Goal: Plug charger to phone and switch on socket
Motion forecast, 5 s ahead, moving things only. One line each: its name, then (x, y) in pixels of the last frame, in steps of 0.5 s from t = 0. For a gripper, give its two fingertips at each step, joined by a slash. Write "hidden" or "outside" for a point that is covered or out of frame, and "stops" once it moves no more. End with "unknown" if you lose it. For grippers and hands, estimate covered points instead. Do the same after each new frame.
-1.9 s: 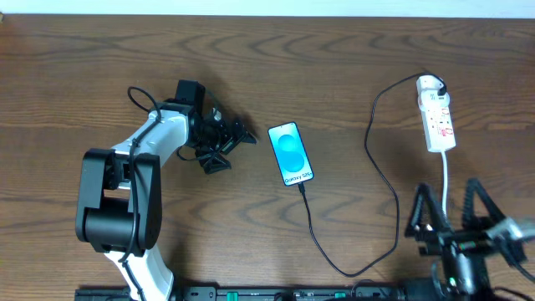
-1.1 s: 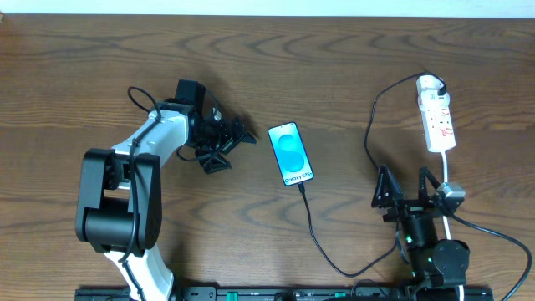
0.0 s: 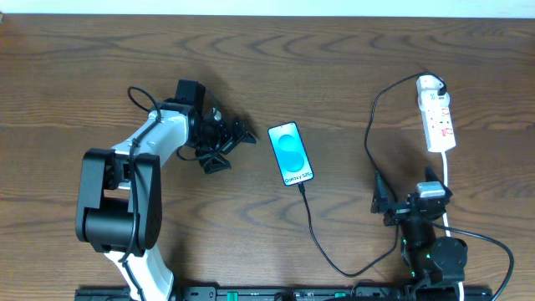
robot's left gripper: (229, 165)/(254, 141) (229, 165)/(254, 141) (229, 165)/(254, 141) (219, 161)/(246, 140) (170, 146)/(205, 124) (121, 183)/(161, 156) (128, 210)/(161, 183) (134, 207)/(164, 183) (138, 197)/(166, 177) (130, 192)/(159, 171) (139, 183)/(180, 175)

